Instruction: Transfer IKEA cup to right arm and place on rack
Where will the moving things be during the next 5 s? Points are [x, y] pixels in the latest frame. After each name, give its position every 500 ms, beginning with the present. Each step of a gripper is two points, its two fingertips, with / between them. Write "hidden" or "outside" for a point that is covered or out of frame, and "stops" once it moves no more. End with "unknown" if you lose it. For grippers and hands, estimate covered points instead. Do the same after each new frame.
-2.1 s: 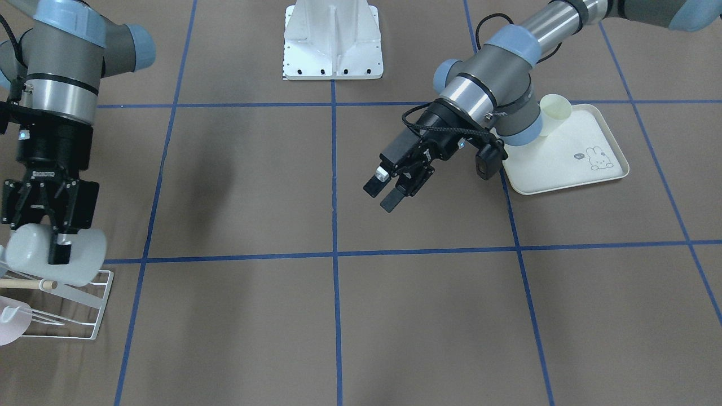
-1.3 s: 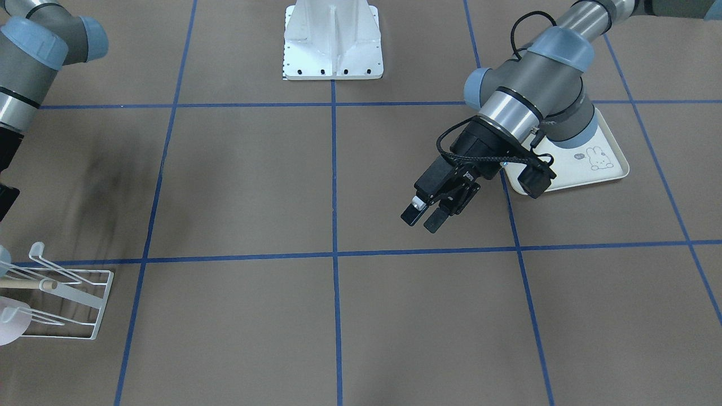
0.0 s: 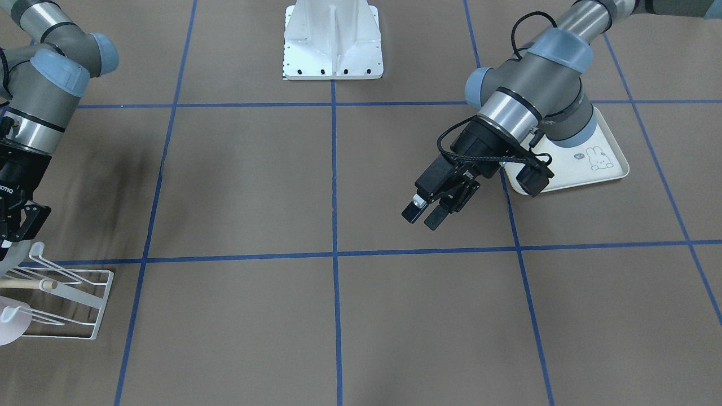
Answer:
pale grey cup: [5, 255] [6, 256] [8, 257] [10, 256] [12, 255] [13, 256] [16, 258] [19, 259] stops
robot's left gripper: [428, 226]/[408, 218] [428, 227]/[408, 220] [428, 228]/[408, 220] [428, 227]/[408, 220] [428, 227]/[408, 219] [427, 227]/[408, 220] [427, 227]/[408, 221] [427, 227]/[408, 220] [427, 227]/[407, 220] [441, 226]/[421, 220] [541, 228]/[519, 224]
robot's right gripper: outside outside outside [7, 269]/outside [9, 269]/outside [8, 271]/outside [9, 271]/outside [18, 269]/outside [17, 262]/outside outside [49, 207]/outside

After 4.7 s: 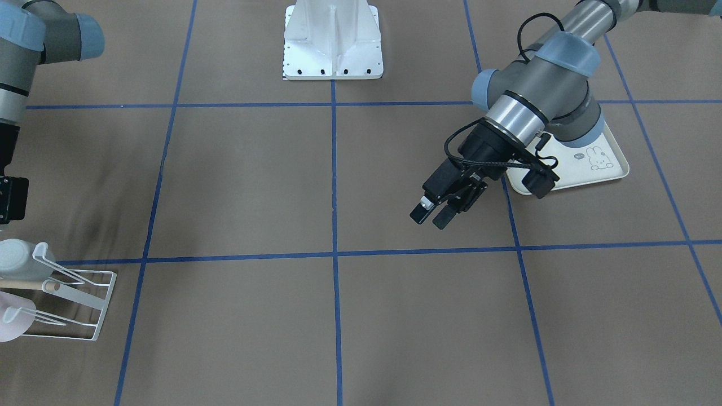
cream white cup: hidden hidden [551, 115] [551, 115] [551, 115] [551, 115] [551, 115] [552, 115] [556, 113] [558, 128] [558, 158]
robot's left gripper: [466, 228]/[445, 222] [578, 217]/[556, 214] [617, 165]/[594, 161] [607, 132]/[579, 128] [594, 113]/[565, 110] [587, 109]/[561, 107] [580, 110]/[561, 109] [572, 112]/[556, 111] [566, 112]/[565, 112] [593, 113]/[592, 113] [591, 149]/[590, 150]
robot's right gripper: outside [82, 190]/[37, 195] [150, 160]/[116, 172] [182, 155]/[150, 167] [190, 157]/[157, 168] stops

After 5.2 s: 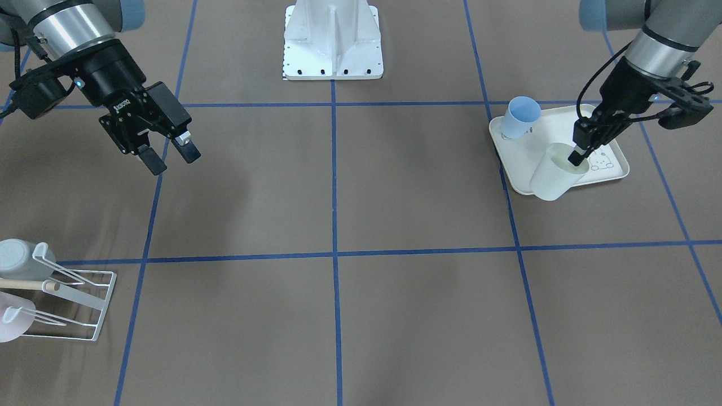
cream white cup: [557, 171] [492, 173] [427, 174] [368, 173] [337, 160] [312, 147] [290, 136] [276, 129] [270, 127] [253, 146] [236, 165]
robot's left gripper: [572, 163]/[571, 164] [510, 172]/[509, 173] [451, 188]/[451, 188] [377, 165]/[377, 164] [339, 153]/[339, 153] [316, 137]/[316, 137] [297, 134]/[297, 134] [284, 126]/[284, 126] [281, 123]/[281, 123] [281, 123]/[287, 113] [290, 128]/[298, 111]
robot's right gripper: [195, 159]/[164, 171] [204, 151]/[183, 165] [227, 148]/[214, 164] [249, 137]/[239, 155] [265, 121]/[258, 145] [269, 125]/[262, 148] [271, 127]/[264, 149] [272, 129]/[265, 150] [273, 136]/[267, 153] [271, 141]/[266, 156] [249, 167]/[242, 183]

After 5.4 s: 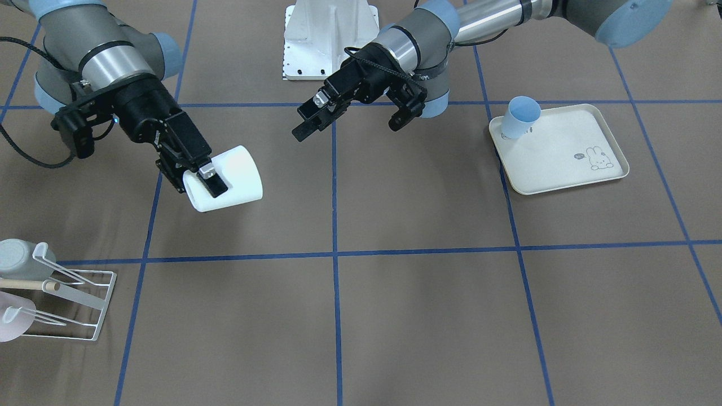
cream white cup: [223, 179] [143, 244] [62, 309] [13, 345] [3, 347] [1, 342] [2, 335] [9, 326] [17, 317] [27, 323] [29, 323]
robot's left gripper: [303, 141]/[308, 119] [341, 183]/[333, 165] [376, 206]/[351, 195] [400, 203]/[366, 199] [401, 203]/[367, 200] [402, 203]/[368, 200] [406, 204]/[373, 201] stops
robot's right gripper: [206, 206]/[196, 219] [131, 269]/[106, 273] [34, 329]/outside outside outside outside outside [4, 346]/outside [12, 342]/outside [26, 339]/outside [38, 338]/outside

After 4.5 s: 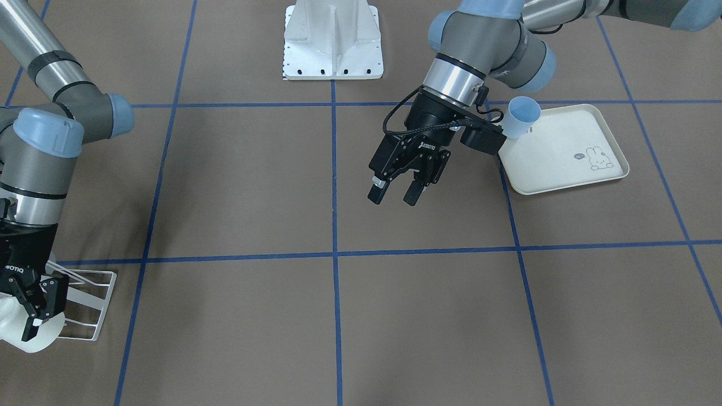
robot's left gripper: [408, 203]/[376, 200] [409, 203]/[377, 200] [453, 207]/[423, 207] [559, 196]/[533, 200] [623, 158]/[594, 162] [616, 130]/[584, 134] [575, 117]/[542, 120] [558, 109]/[525, 111] [554, 106]/[524, 108] [547, 108]/[525, 109] [540, 109]/[527, 110]
robot's right gripper: [26, 339]/outside [39, 338]/outside [58, 332]/outside [118, 285]/[64, 287] [199, 215]/[160, 226] [249, 177]/[214, 191] [265, 171]/[229, 184] stops

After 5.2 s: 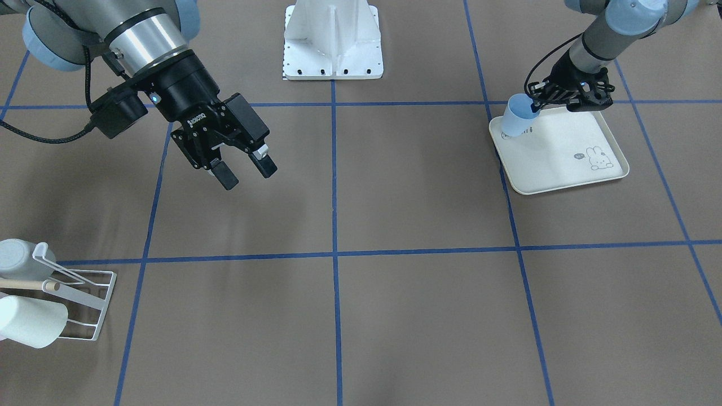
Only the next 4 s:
light blue cup: [520, 115] [534, 142] [548, 170] [523, 195] [481, 195] [436, 179] [396, 164] [365, 150] [331, 146]
robot's left gripper: [534, 110]/[533, 110] [561, 114]/[560, 114] [573, 148]/[572, 149] [533, 179]/[532, 180] [499, 193]/[499, 194] [439, 175]/[440, 175] [393, 151]/[393, 151] [353, 135]/[354, 135] [328, 135]/[329, 135]
robot's right gripper: [270, 173]/[235, 185] [273, 171]/[238, 183] [274, 167]/[240, 181] [272, 161]/[244, 177] [274, 148]/[256, 168] [271, 141]/[262, 164] [268, 138]/[263, 164] [268, 139]/[264, 162] [280, 138]/[273, 160]

